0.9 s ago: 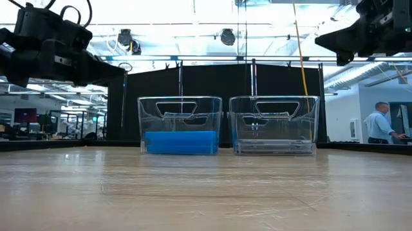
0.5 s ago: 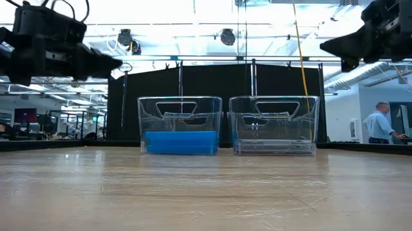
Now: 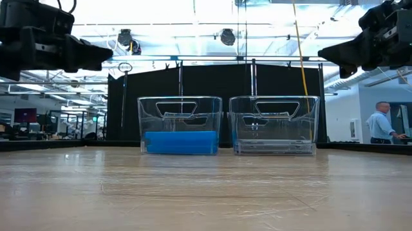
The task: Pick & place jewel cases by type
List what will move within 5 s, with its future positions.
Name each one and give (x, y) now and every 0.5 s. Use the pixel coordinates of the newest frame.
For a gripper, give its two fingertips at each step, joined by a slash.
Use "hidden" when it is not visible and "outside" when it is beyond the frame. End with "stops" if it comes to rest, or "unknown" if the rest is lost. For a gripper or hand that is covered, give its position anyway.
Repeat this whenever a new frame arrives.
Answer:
left gripper: (113, 53)/(100, 69) (100, 61)/(87, 73) (94, 61)/(82, 74) (88, 59)/(81, 75) (87, 54)/(81, 74) stops

